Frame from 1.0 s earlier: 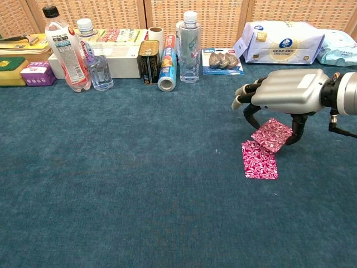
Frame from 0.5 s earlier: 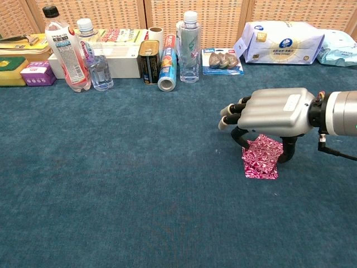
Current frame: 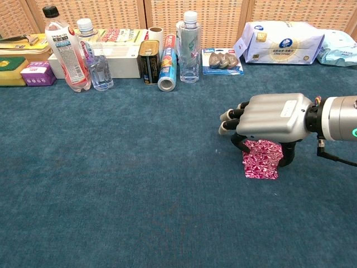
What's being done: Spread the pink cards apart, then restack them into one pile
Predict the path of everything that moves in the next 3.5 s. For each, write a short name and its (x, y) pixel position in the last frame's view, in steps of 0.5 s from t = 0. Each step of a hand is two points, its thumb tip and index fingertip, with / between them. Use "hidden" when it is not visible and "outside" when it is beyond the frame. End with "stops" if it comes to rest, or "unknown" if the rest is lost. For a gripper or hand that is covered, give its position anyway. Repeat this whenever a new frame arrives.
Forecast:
five-fingered robot hand: (281, 165)/(249, 151) (282, 166)/(250, 154) (284, 166)/(251, 156) (282, 167)/(248, 157) (279, 166)/(242, 156) (280, 160)/(232, 145) (306, 112)/(250, 73) outside

